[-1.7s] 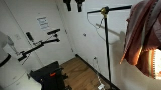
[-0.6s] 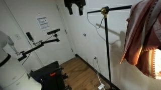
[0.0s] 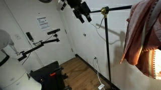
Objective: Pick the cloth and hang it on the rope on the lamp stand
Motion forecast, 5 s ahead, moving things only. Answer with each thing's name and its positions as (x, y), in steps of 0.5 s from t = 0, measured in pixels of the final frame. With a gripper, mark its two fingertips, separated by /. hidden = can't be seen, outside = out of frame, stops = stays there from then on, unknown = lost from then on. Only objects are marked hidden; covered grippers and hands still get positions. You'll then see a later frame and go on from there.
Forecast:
gripper: (91, 21)/(84, 23) (93, 33)/(89, 35) (94, 37)/(91, 38) (98, 34)/(93, 35) (109, 45)/(103, 43) (119, 47)/(112, 43) (119, 43)/(111, 40) (121, 38)/(113, 37) (124, 50)/(116, 47) (132, 52)/(123, 48) (136, 52)/(126, 49)

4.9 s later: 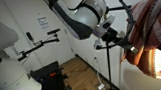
red patterned cloth: (146, 39) (145, 38) (144, 38) (142, 38) (135, 32) (125, 31) (125, 30) (113, 27) (110, 25) (103, 38) (96, 50)
gripper: (135, 52)/(125, 49) (137, 52)/(129, 49) (135, 49)/(133, 49) (122, 42)/(122, 42) (105, 30)/(105, 31) (102, 30)/(102, 30) (99, 34)/(99, 35) (87, 38)/(87, 38) (80, 38)/(80, 38) (76, 46)/(76, 46) (74, 51)/(73, 51)

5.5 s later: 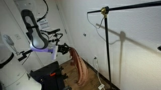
red patterned cloth: (80, 67) (74, 58) (89, 58) (89, 54) (89, 50) (89, 47) (88, 42) (92, 36) (90, 39) (92, 41) (93, 43)
gripper: (72, 50)/(72, 50) (73, 40)/(73, 40) (73, 39)/(73, 39) (74, 34)/(74, 34) (79, 23)/(79, 23) (81, 22)/(81, 22) (80, 18)/(80, 18) (81, 10)/(81, 11) (83, 14)/(83, 14) (86, 18)/(86, 19) (86, 19)/(86, 19)

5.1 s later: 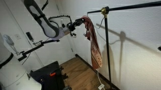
red patterned cloth: (94, 43) (95, 39) (96, 39) (96, 39) (98, 39) (100, 38) (101, 37) stops
black floor lamp: (121, 35) (121, 35) (121, 35) (122, 36) (126, 38) (130, 41) (131, 41) (131, 42) stops
gripper: (86, 19)/(86, 19) (90, 17)/(90, 17) (90, 18)/(90, 18) (91, 15)/(91, 15) (95, 12)/(95, 12) (97, 15)/(97, 15) (100, 15)/(100, 15) (101, 13)/(101, 14) (101, 14)/(101, 14) (99, 14)/(99, 14) (104, 14)/(104, 14)

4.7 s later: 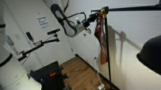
red patterned cloth: (101, 37) (103, 37) (104, 37) (104, 39) (103, 41) (101, 42) (100, 42) (97, 41) (104, 44) (103, 44) (103, 44)
gripper: (100, 14)/(100, 14) (108, 15)/(108, 15) (113, 16)/(113, 16) (112, 17)/(112, 20) (108, 16)/(107, 22) (101, 14)/(102, 20) (99, 15)/(100, 21) (96, 15)/(97, 19) (95, 14)/(96, 17) (94, 18)/(94, 20) (90, 23)/(89, 26)

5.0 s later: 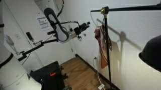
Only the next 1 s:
gripper: (90, 23)/(89, 26) (81, 15)/(81, 19) (74, 1)/(77, 5)

